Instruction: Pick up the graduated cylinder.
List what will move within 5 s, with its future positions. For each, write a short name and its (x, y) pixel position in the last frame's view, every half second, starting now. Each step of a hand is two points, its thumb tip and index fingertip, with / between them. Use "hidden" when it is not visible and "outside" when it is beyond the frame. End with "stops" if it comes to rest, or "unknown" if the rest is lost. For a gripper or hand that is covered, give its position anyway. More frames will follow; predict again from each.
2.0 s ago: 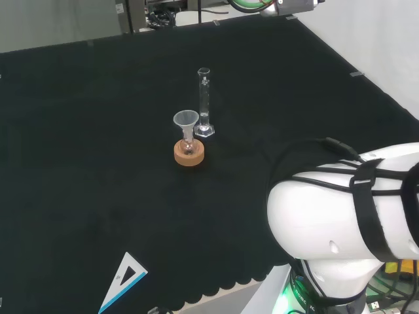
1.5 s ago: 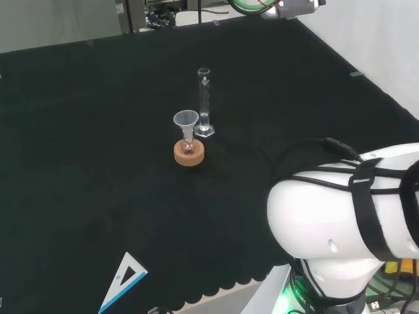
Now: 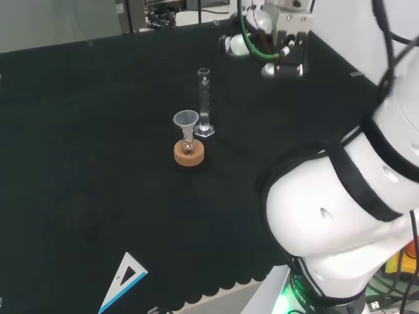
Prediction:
white and black robot hand: (221, 42)/(234, 20) (223, 41)/(235, 14) (226, 40)/(235, 9) (221, 63)/(230, 34) (216, 91)/(224, 64) (214, 101)/(219, 73) (211, 103)/(214, 76) (209, 104)/(209, 78) (207, 105)/(206, 79) (203, 105)/(201, 81) (201, 106)/(199, 83)

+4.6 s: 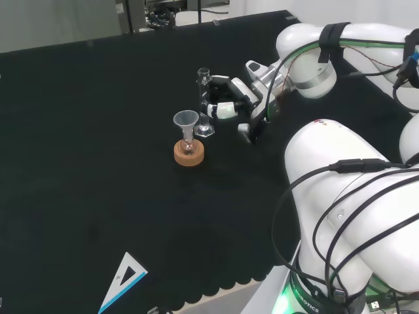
clear glass graduated cylinder: (204, 104) (204, 104) (204, 104) (204, 104) (204, 104) (203, 103) (203, 101) (205, 93) (214, 84) (227, 81) (236, 89)
white and black robot hand: (202, 105)/(200, 82) (200, 106)/(198, 83) (200, 108)/(198, 84) (200, 107)/(198, 85) (200, 108)/(198, 87) (199, 107)/(197, 90) (197, 104)/(198, 90) (199, 95)/(201, 81) (209, 86)/(210, 72) (222, 84)/(223, 69) (231, 93)/(232, 76)

